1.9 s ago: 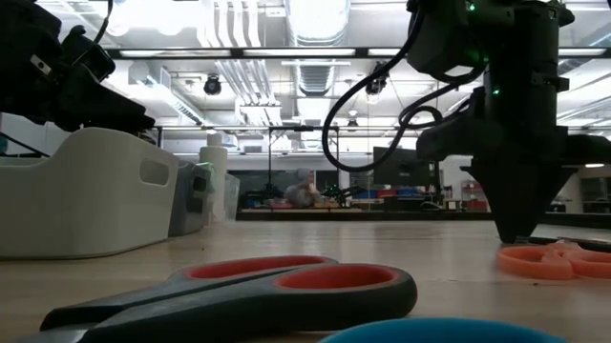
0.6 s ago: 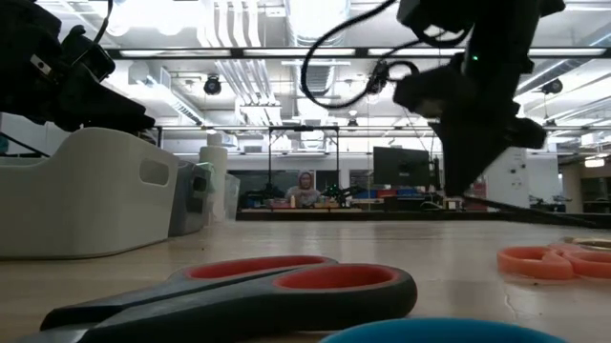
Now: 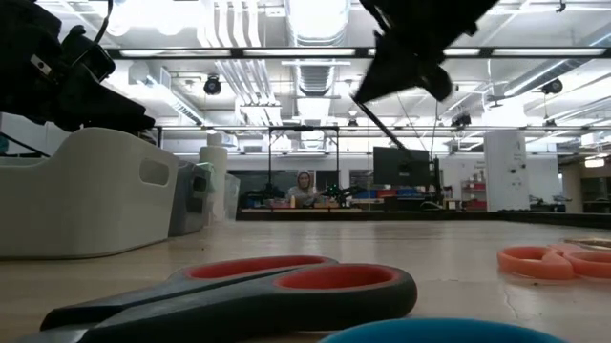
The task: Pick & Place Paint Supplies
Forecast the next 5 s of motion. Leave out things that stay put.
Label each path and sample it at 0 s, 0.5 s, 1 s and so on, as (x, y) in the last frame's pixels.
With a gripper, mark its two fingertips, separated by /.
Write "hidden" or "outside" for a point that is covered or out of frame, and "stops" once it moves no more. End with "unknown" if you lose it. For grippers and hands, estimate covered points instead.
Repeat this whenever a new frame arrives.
thin black paintbrush: (380, 125) (311, 82) (260, 81) (247, 71) (245, 69) (245, 69) (245, 71) stops
robot's left gripper: (153, 123)/(144, 113) (153, 123)/(144, 113) (153, 123)/(144, 113) (153, 123)/(144, 113) (153, 123)/(144, 113) (156, 110)/(148, 97) (165, 84)/(157, 77) (182, 60)/(176, 54) (218, 87)/(214, 83) (233, 92)/(231, 86) (235, 88)/(234, 80)
robot's right gripper: (355, 102)/(355, 102) (298, 47)/(298, 48) (256, 42)/(256, 42) (249, 33)/(249, 33) (249, 30)/(249, 30) (249, 32)/(249, 32) (249, 33)/(249, 33) stops

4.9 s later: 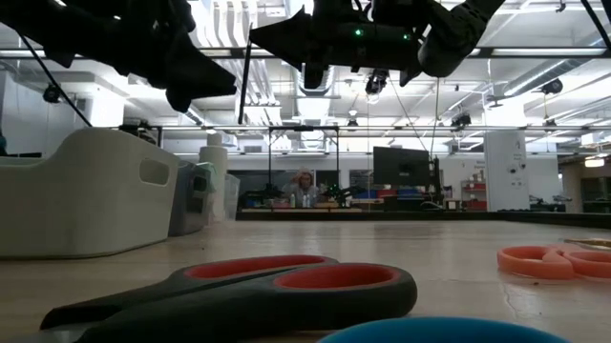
robot's left gripper: (235, 88)/(233, 80) (240, 93)/(238, 85) (250, 104)/(250, 97) (250, 103)/(249, 97) (250, 101)/(250, 100) stops

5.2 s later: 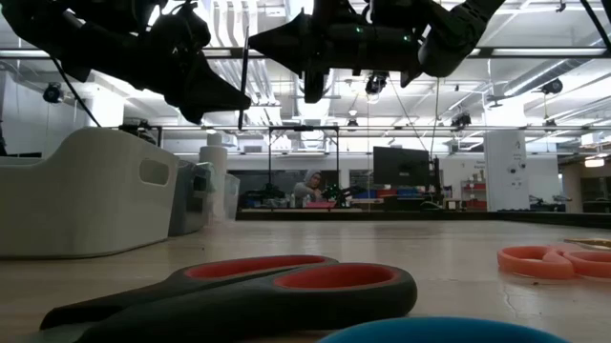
thin black paintbrush: (244, 78) (244, 78) (244, 78) (244, 78) (244, 78) (244, 78) (230, 80) (164, 89) hidden hidden hidden
robot's left gripper: (249, 104)/(249, 102) (249, 104)/(249, 103) (249, 104)/(248, 103) (249, 104)/(248, 103) (249, 104)/(248, 103) (249, 104)/(248, 102) (243, 101)/(243, 100) (153, 106)/(153, 105) (91, 147)/(90, 147) (109, 170)/(108, 170) (109, 185)/(108, 185)
robot's right gripper: (249, 43)/(249, 43) (249, 43)/(249, 43) (249, 43)/(249, 43) (249, 43)/(249, 43) (255, 55)/(261, 76) (258, 71)/(272, 94) (296, 86)/(315, 102) (302, 87)/(321, 102) (302, 88)/(321, 102) (301, 88)/(321, 102) (295, 56)/(313, 77)

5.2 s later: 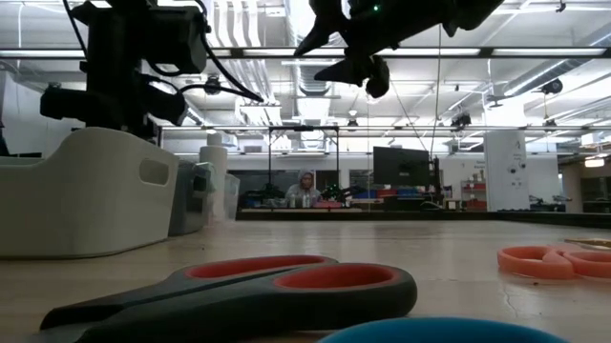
robot's left gripper: (113, 185)/(112, 185) (120, 184)/(118, 185) (120, 184)/(115, 185) (123, 184)/(118, 185) (152, 154)/(147, 154) (195, 25)/(192, 19) (176, 27)/(172, 21) (179, 31)/(175, 25) stops
robot's right gripper: (294, 56)/(313, 78) (295, 55)/(312, 77) (293, 51)/(311, 73) (293, 51)/(311, 73) (293, 51)/(311, 73) (293, 53)/(311, 74) (293, 53)/(312, 74) (322, 35)/(324, 57) (394, 21)/(395, 49) (421, 36)/(424, 65) (446, 37)/(451, 71)

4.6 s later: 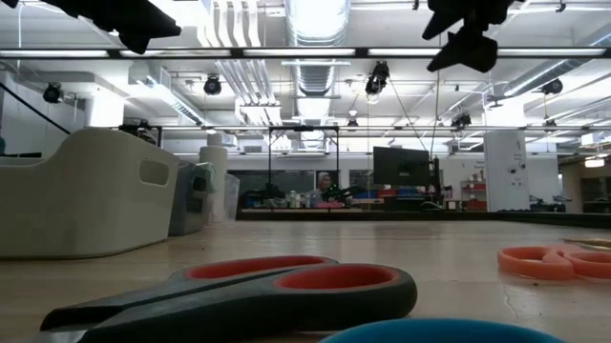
paintbrush with brown bristles: (603, 244) (603, 244) (603, 244) (603, 244) (603, 244) (603, 244) (603, 244) (603, 244) (604, 243) (602, 241) (586, 220)
robot's right gripper: (426, 42)/(431, 70) (446, 40)/(451, 73) (487, 75)/(500, 106) (541, 70)/(554, 102) (602, 154)/outside (602, 199)/outside (605, 238)/outside (605, 256)/outside (601, 259)/(604, 258) (595, 258)/(596, 258) (568, 227)/(568, 227)

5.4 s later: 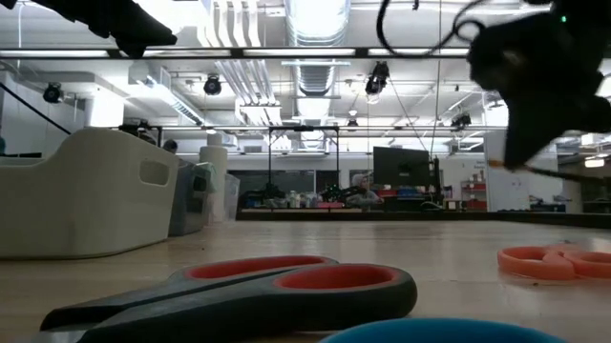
paintbrush with brown bristles: (556, 174) (456, 116) (338, 72) (268, 84) (229, 59) (204, 71) (205, 56) (205, 57) stops
robot's left gripper: (175, 42)/(170, 36) (175, 42)/(170, 36) (175, 42)/(170, 36) (172, 47)/(168, 41) (170, 51)/(165, 46) (169, 53)/(164, 48) (169, 54)/(164, 49) (174, 65)/(169, 61) (185, 87)/(181, 83) (193, 92)/(190, 87) (209, 101)/(206, 97)
robot's right gripper: (511, 168)/(512, 168) (409, 78)/(410, 78) (328, 32)/(328, 32) (271, 41)/(271, 42) (237, 16)/(237, 16) (215, 25)/(215, 25) (217, 10)/(217, 10) stops

